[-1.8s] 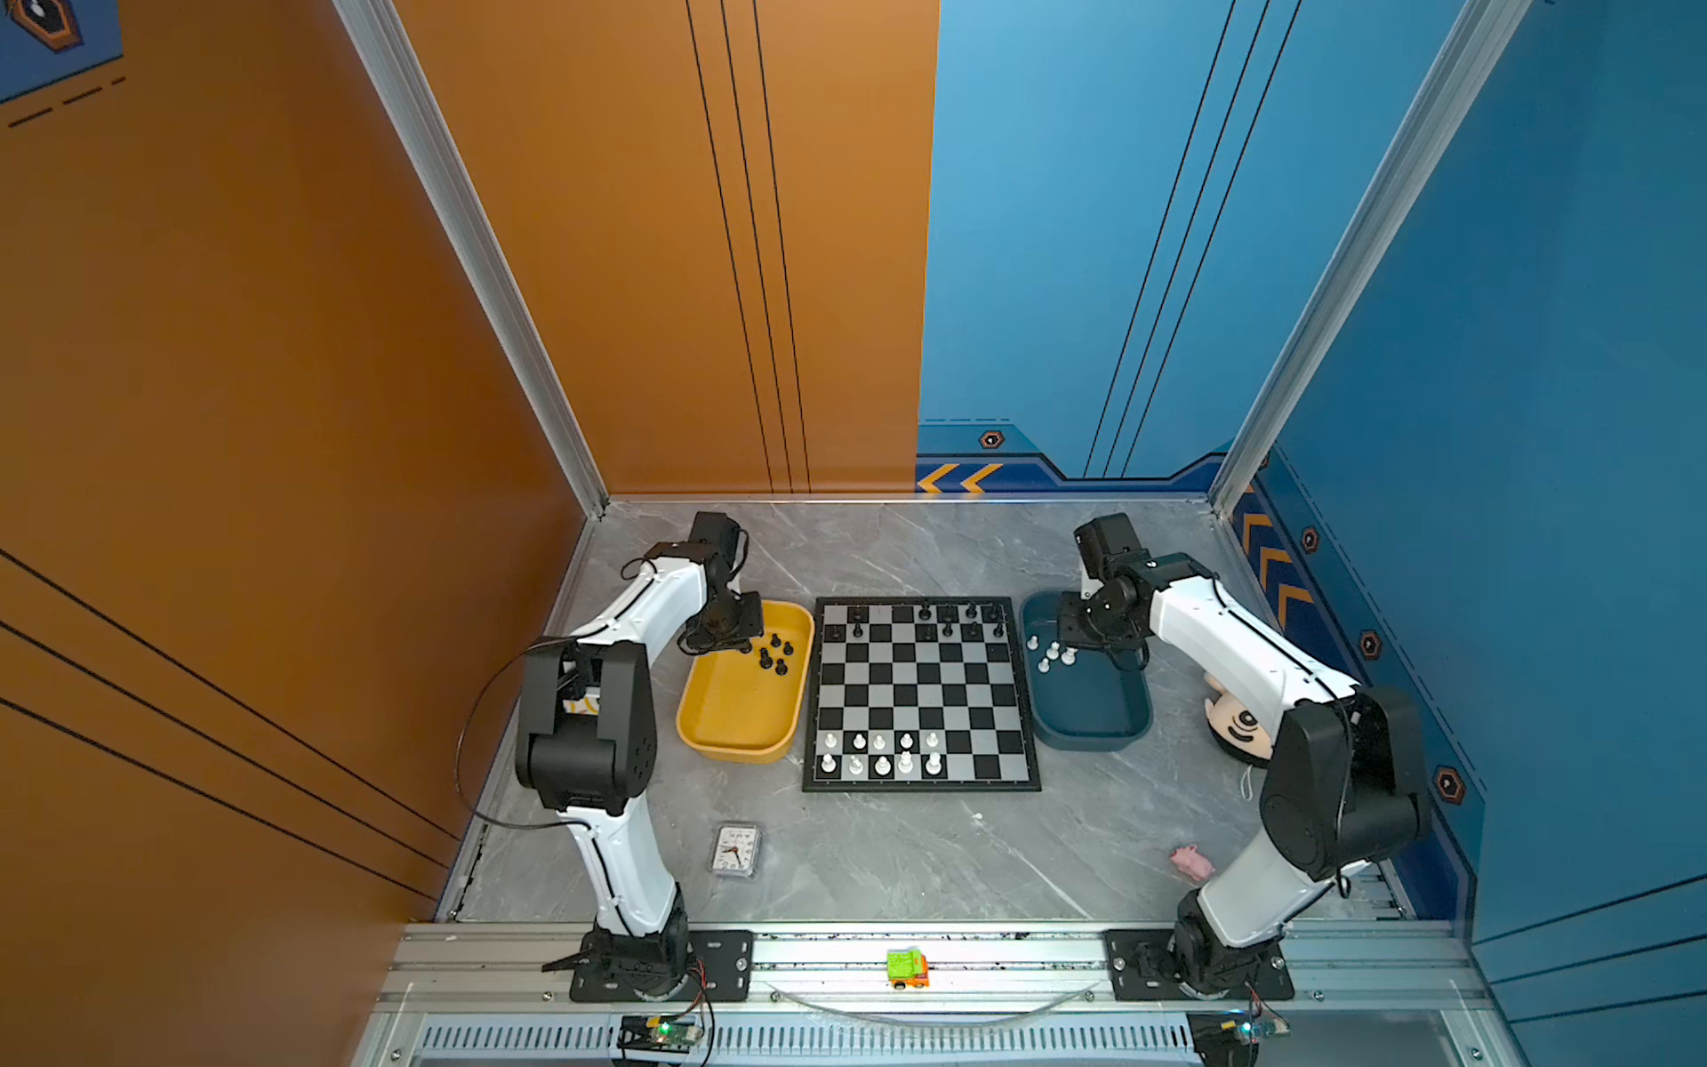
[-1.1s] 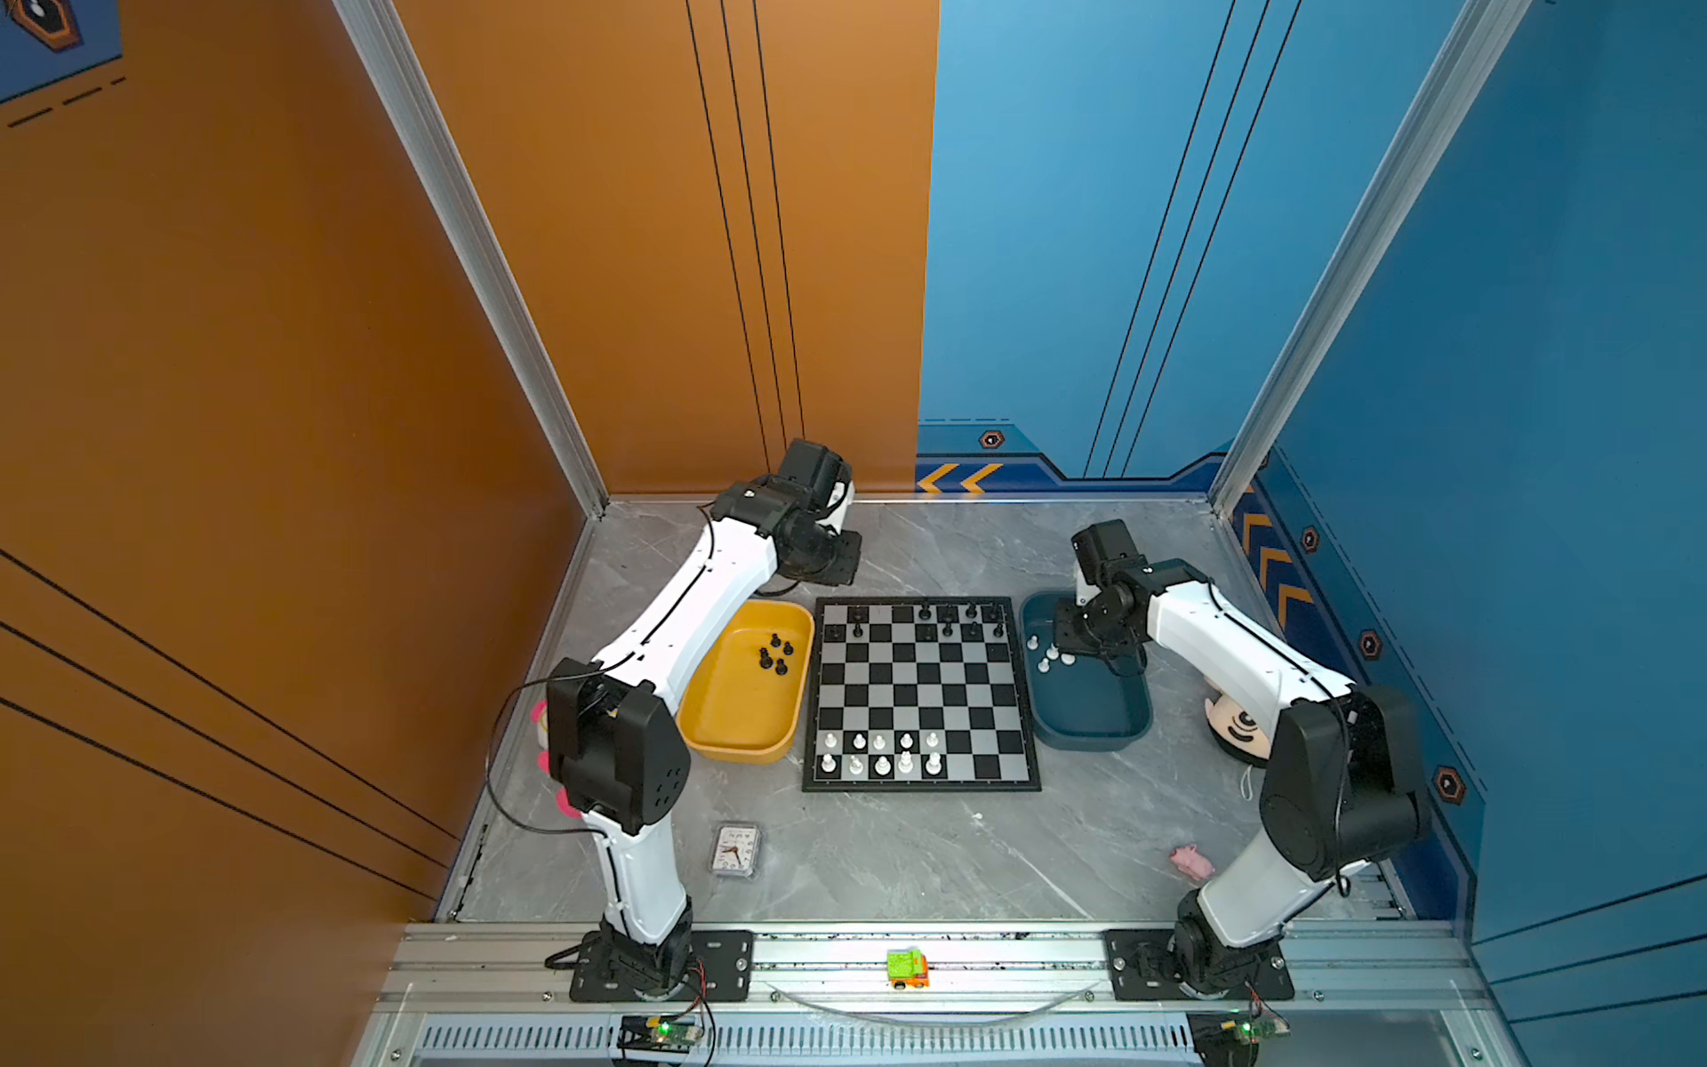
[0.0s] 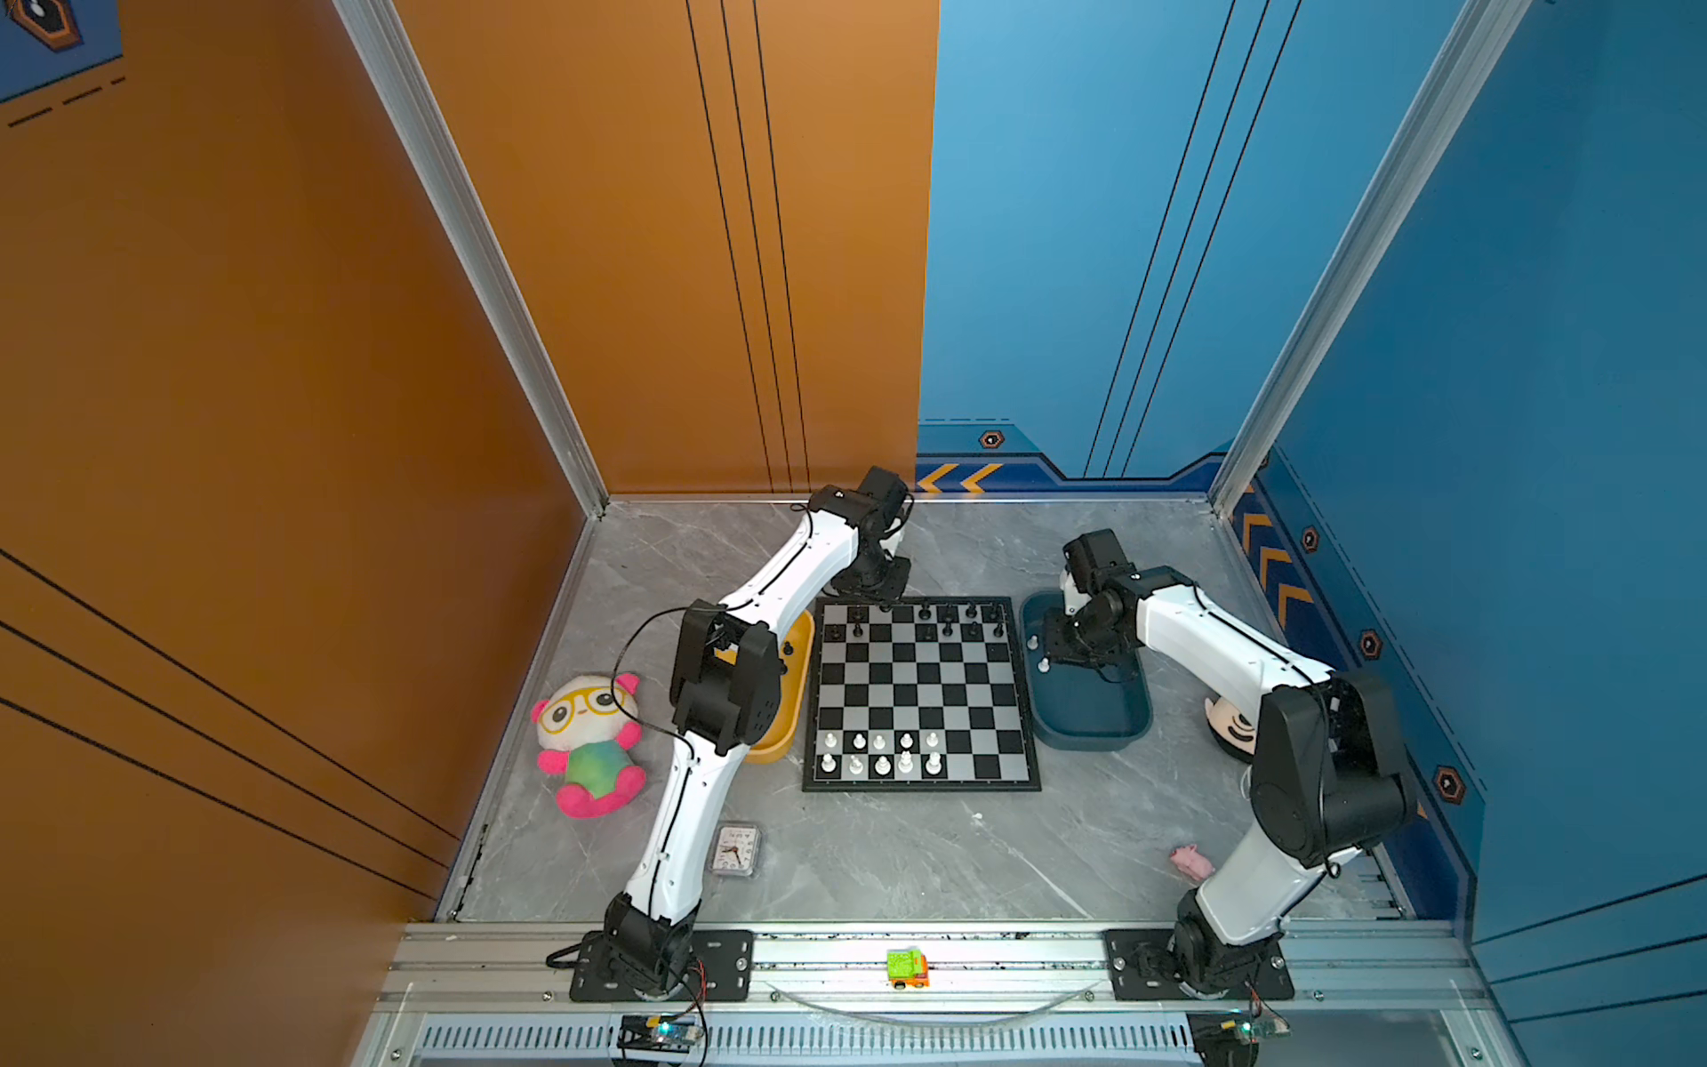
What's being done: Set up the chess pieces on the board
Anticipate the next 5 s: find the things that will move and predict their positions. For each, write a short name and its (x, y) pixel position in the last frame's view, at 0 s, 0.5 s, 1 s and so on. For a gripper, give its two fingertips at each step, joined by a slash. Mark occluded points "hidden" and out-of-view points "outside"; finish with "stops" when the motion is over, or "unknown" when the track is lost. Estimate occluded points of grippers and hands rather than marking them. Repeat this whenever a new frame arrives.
robot's left gripper: (882, 600)/(886, 600) (876, 607)/(880, 608) (877, 607)/(880, 607) (873, 609)/(885, 610) (869, 608)/(888, 611) (872, 576)/(896, 581) (817, 570)/(845, 576) (737, 632)/(765, 632) (747, 642)/(773, 641) stops

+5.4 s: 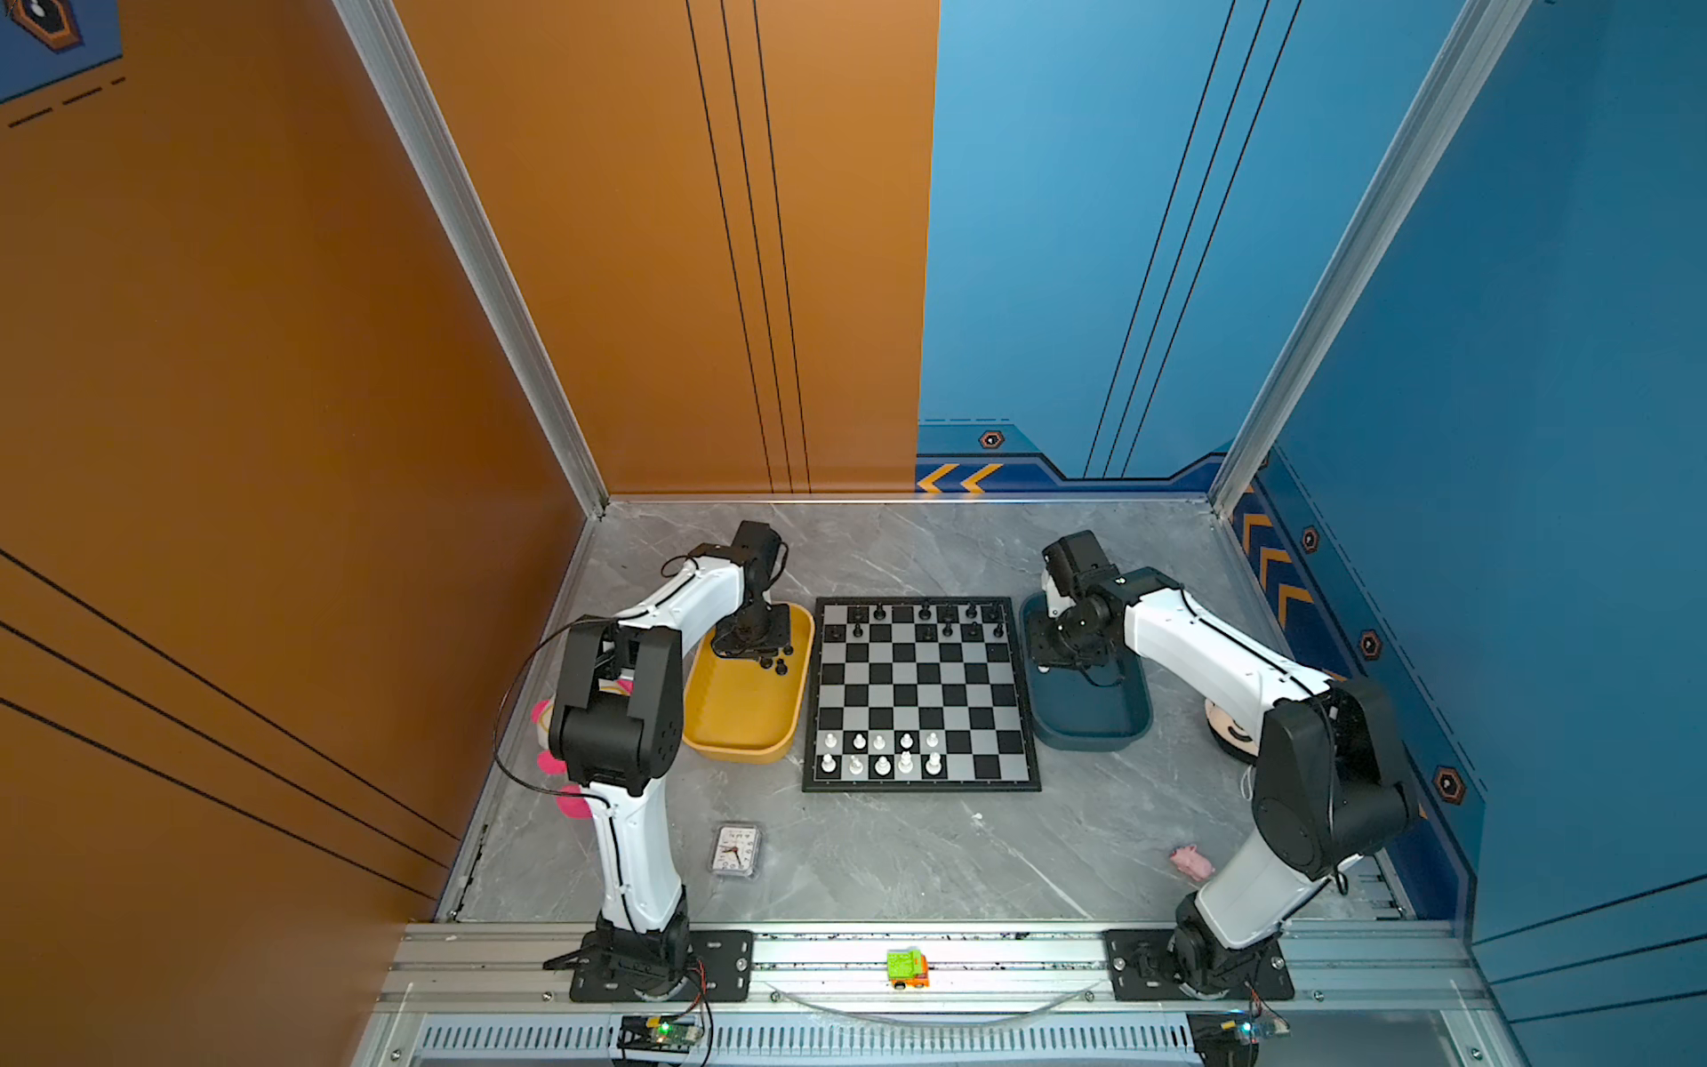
black chess piece: (765, 659) (765, 659) hidden hidden hidden (901, 606) stops
robot's left gripper: (759, 655)/(770, 654) (763, 653)/(769, 652) (782, 607)/(788, 607) (862, 568)/(868, 568) (906, 589)/(911, 590) (904, 600)/(909, 602) (904, 606)/(909, 607) (900, 604)/(905, 605) (896, 605)/(909, 607) (893, 605)/(912, 608) (887, 563)/(908, 567)

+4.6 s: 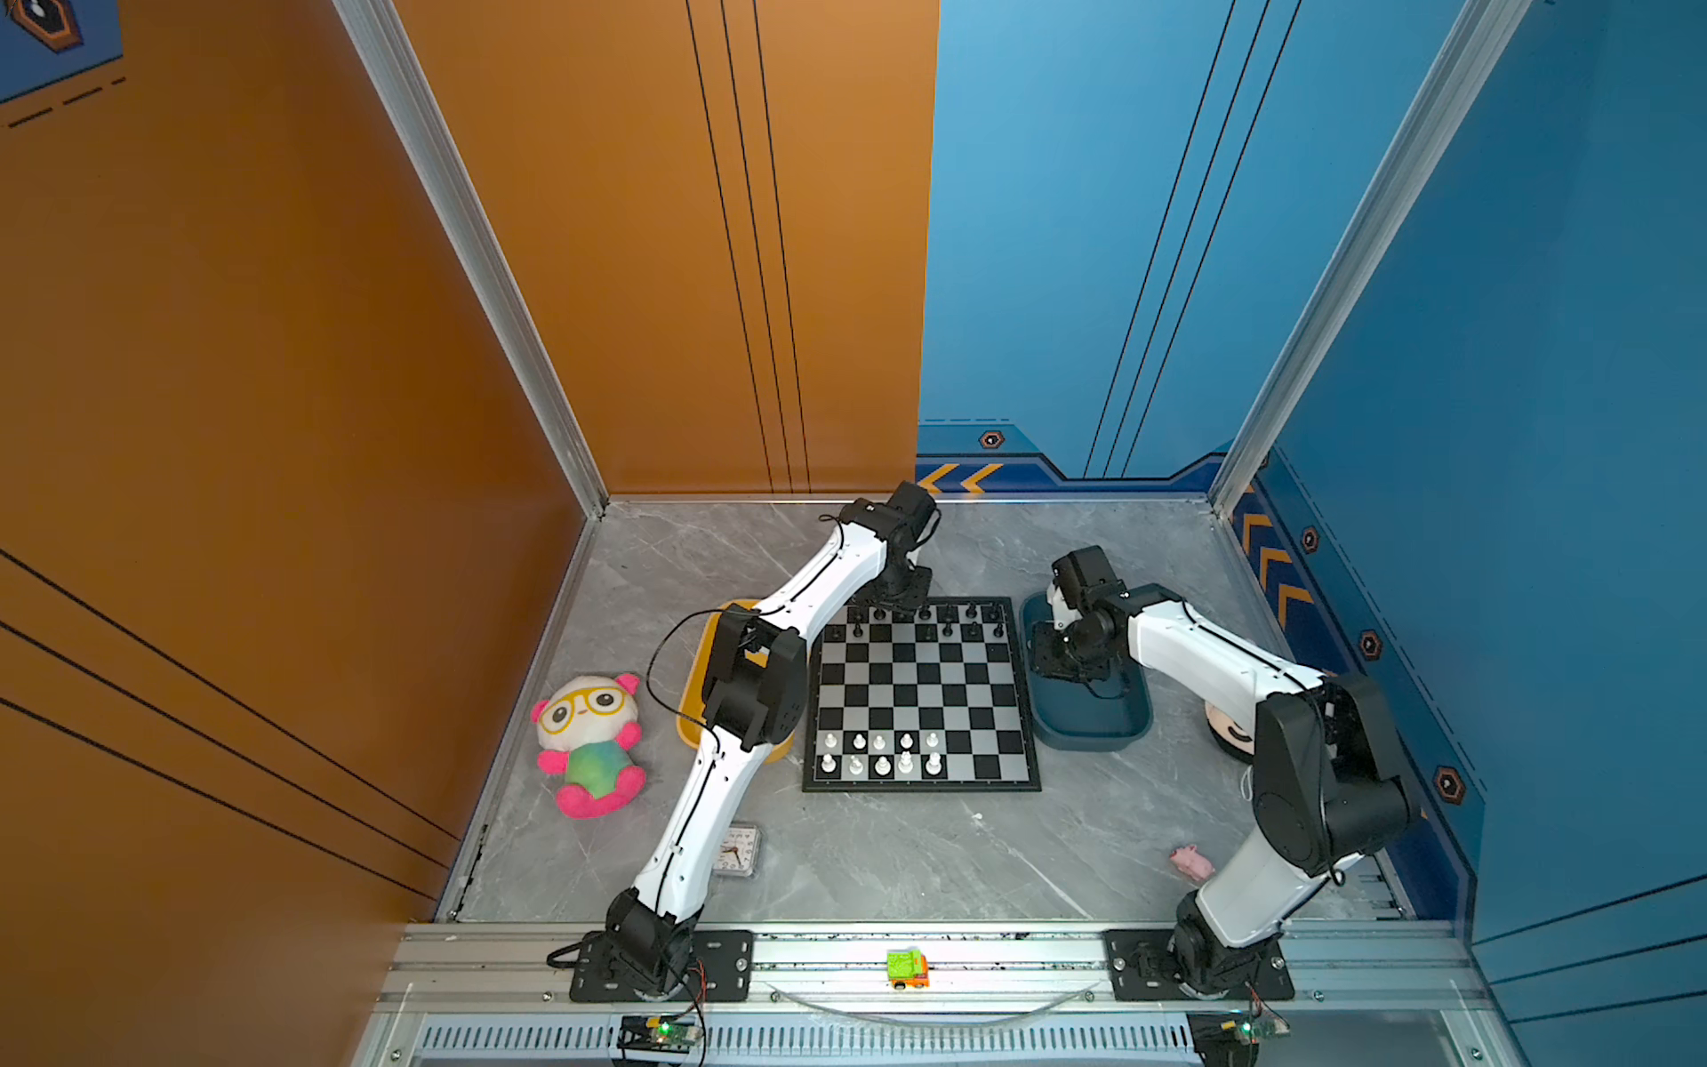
robot's left gripper: (893, 605)/(912, 608) (881, 554)/(902, 558) (792, 580)/(814, 582) (749, 639)/(768, 637) (767, 654)/(784, 653) (772, 668)/(787, 667) (777, 663)/(789, 661) (781, 664)/(787, 664) (784, 655)/(789, 655) (809, 586)/(815, 587) (835, 586)/(840, 587)

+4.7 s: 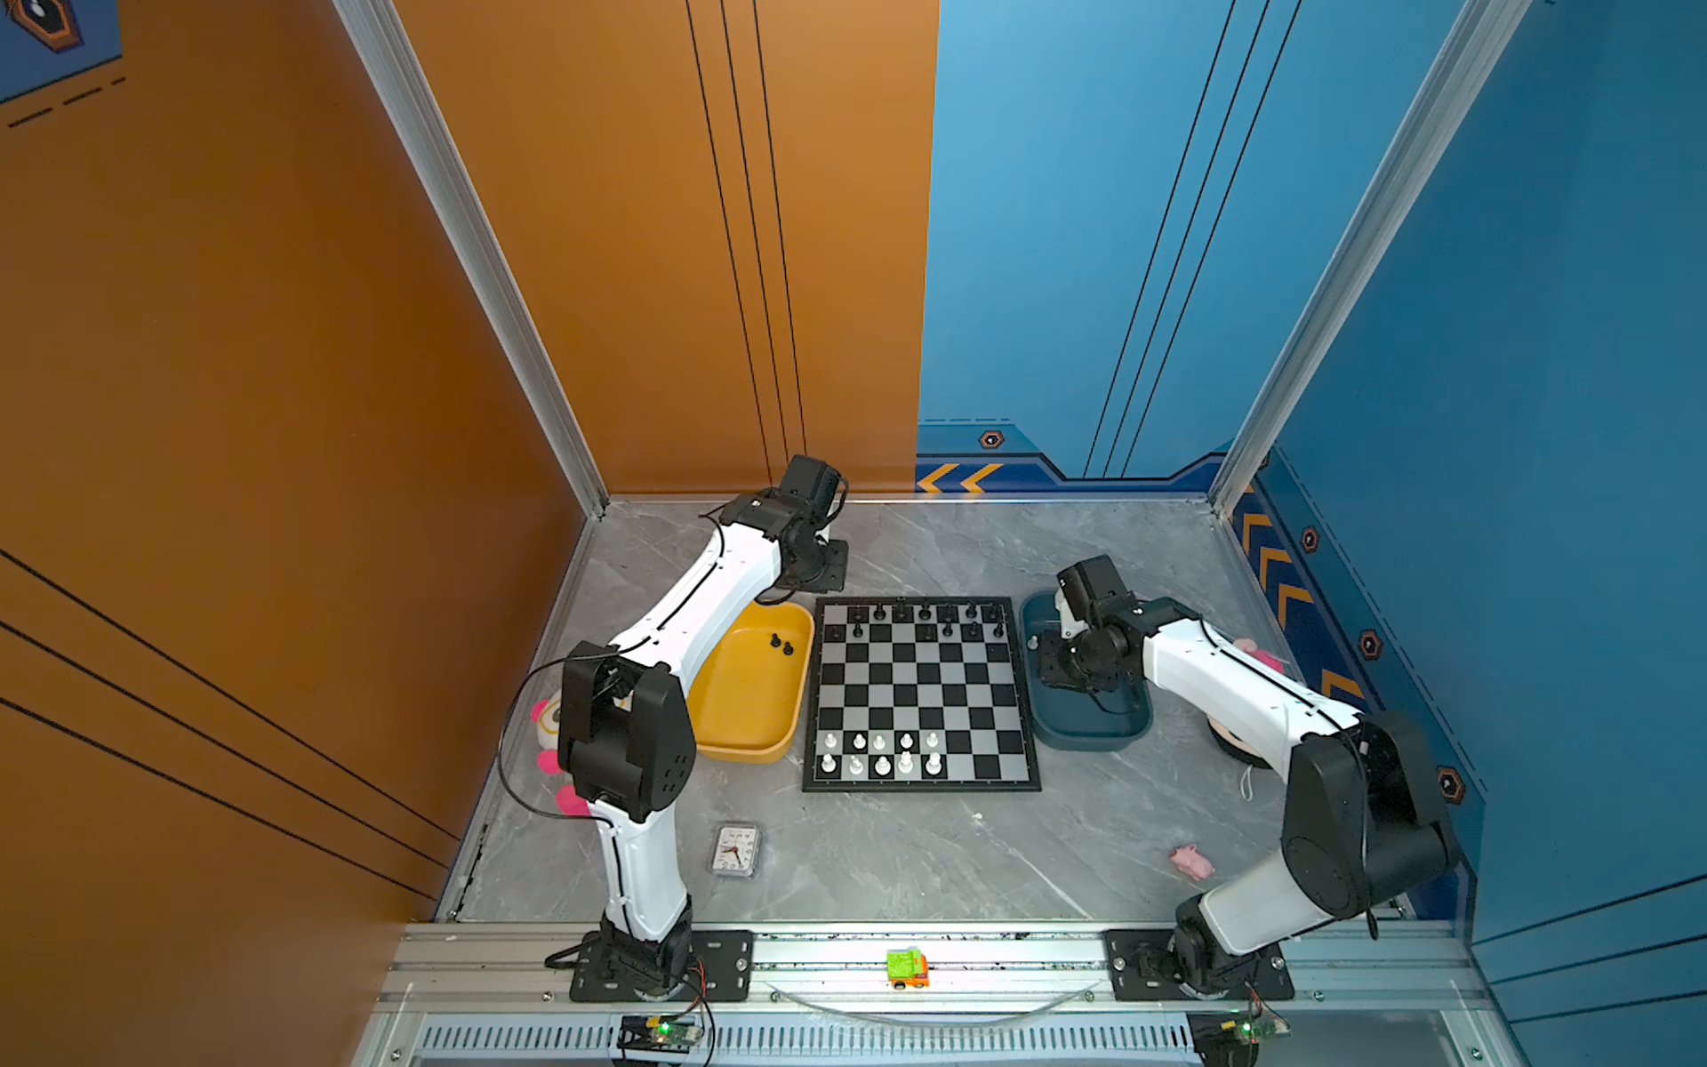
robot's left gripper: (820, 577)/(825, 578) (840, 590)/(845, 590) (838, 603)/(844, 604) (835, 609)/(840, 609) (834, 610)/(842, 611) (830, 609)/(847, 611) (827, 584)/(845, 586) (810, 545)/(829, 547) (786, 567)/(814, 571) (745, 586)/(779, 588) (750, 580)/(782, 581)
robot's right gripper: (1035, 674)/(1052, 677) (1038, 674)/(1054, 677) (1038, 674)/(1054, 677) (1037, 674)/(1053, 678) (1037, 674)/(1053, 678) (1037, 674)/(1053, 678) (1037, 674)/(1054, 677) (1060, 653)/(1078, 657) (1085, 627)/(1102, 630) (1075, 637)/(1089, 639) (1062, 644)/(1075, 646)

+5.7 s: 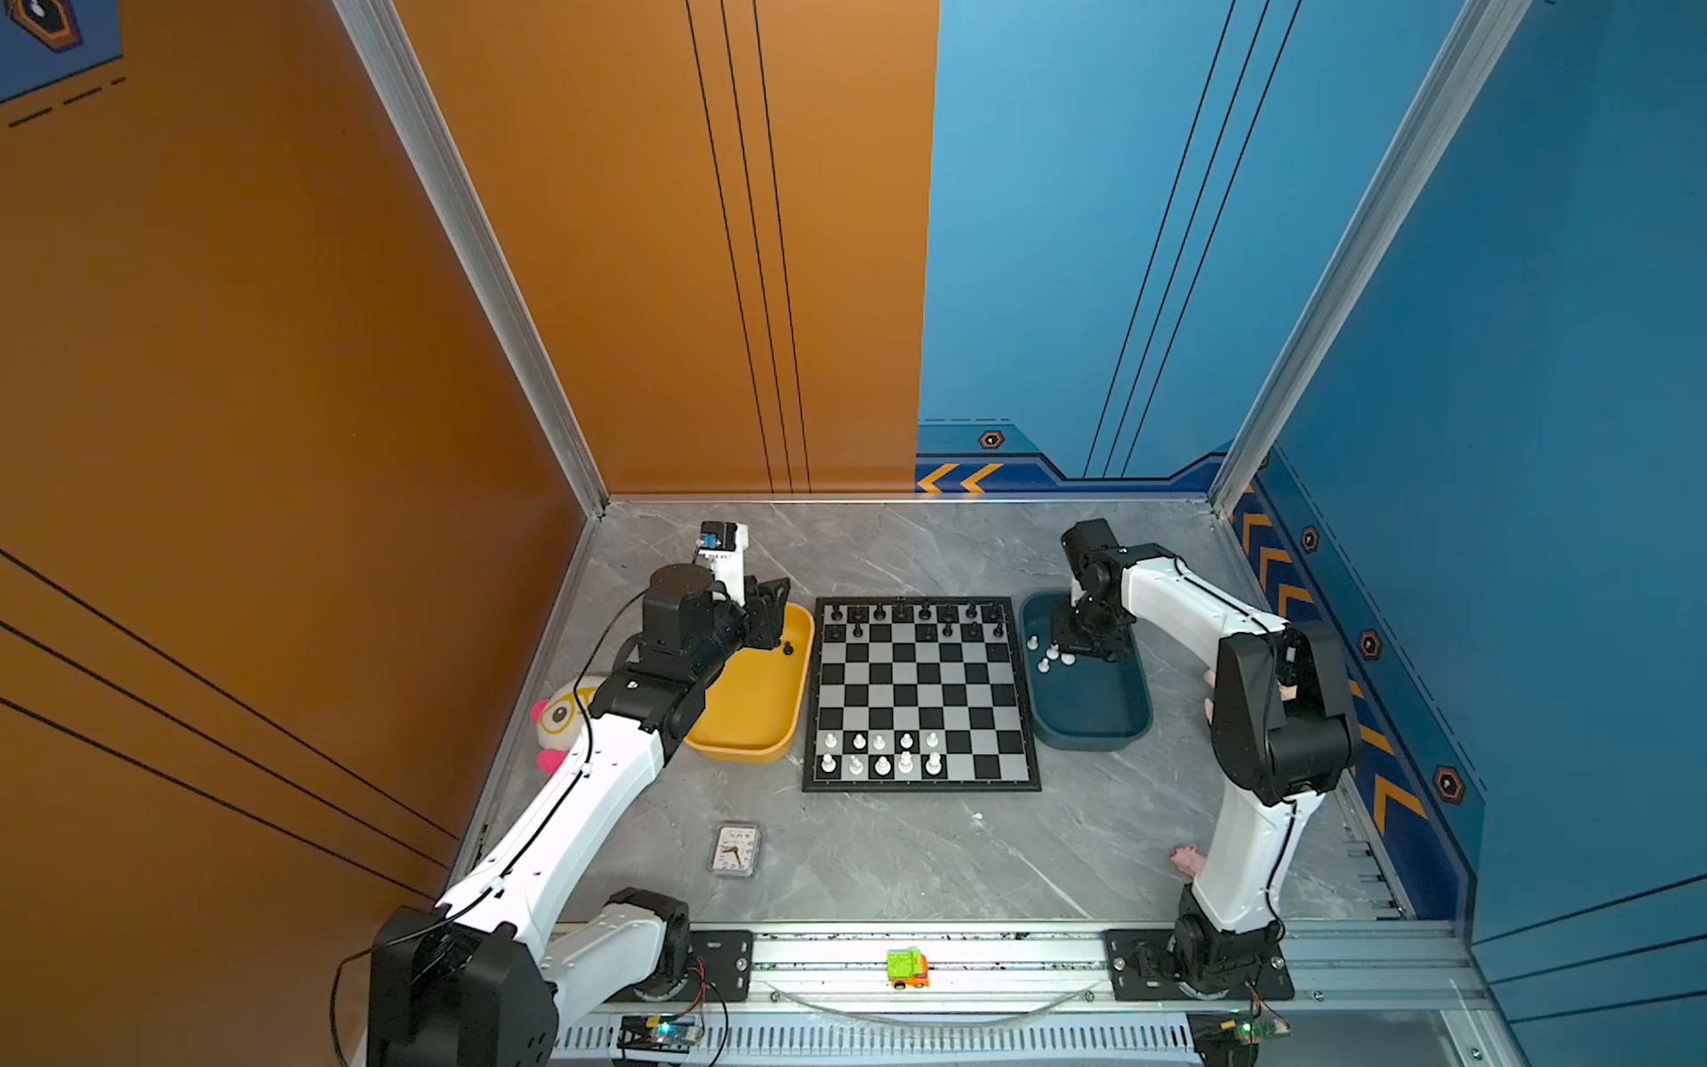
robot's right gripper: (1062, 650)/(1075, 652) (1064, 653)/(1077, 654) (1062, 649)/(1075, 650) (1060, 647)/(1073, 649) (1063, 648)/(1070, 649) (1065, 648)/(1069, 649) (1067, 650)/(1071, 650) (1072, 642)/(1076, 642) (1036, 668)/(1040, 667) (975, 729)/(980, 728) (958, 752)/(963, 751)

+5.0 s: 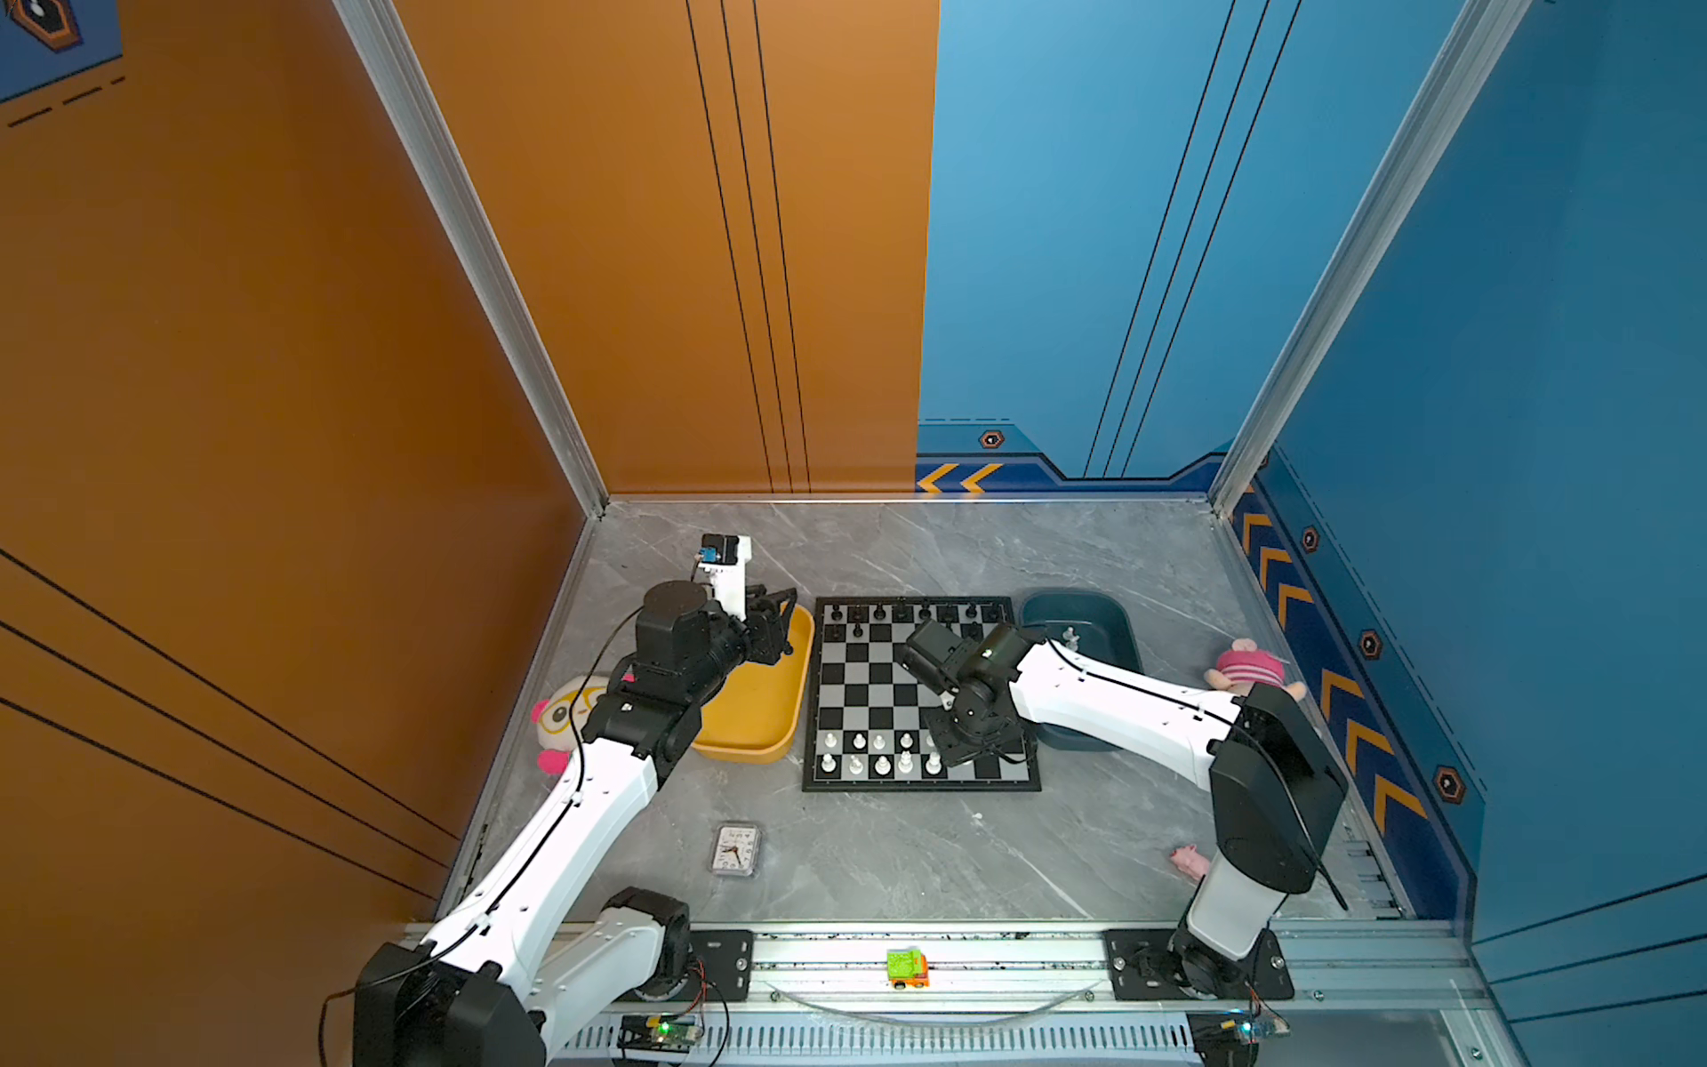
robot's right gripper: (958, 752)/(963, 751) (956, 760)/(960, 758) (954, 762)/(962, 759) (948, 765)/(964, 759) (962, 710)/(982, 705) (1044, 651)/(1067, 649) (1083, 641)/(1107, 641) (1069, 644)/(1092, 646) (1063, 640)/(1084, 642) stops

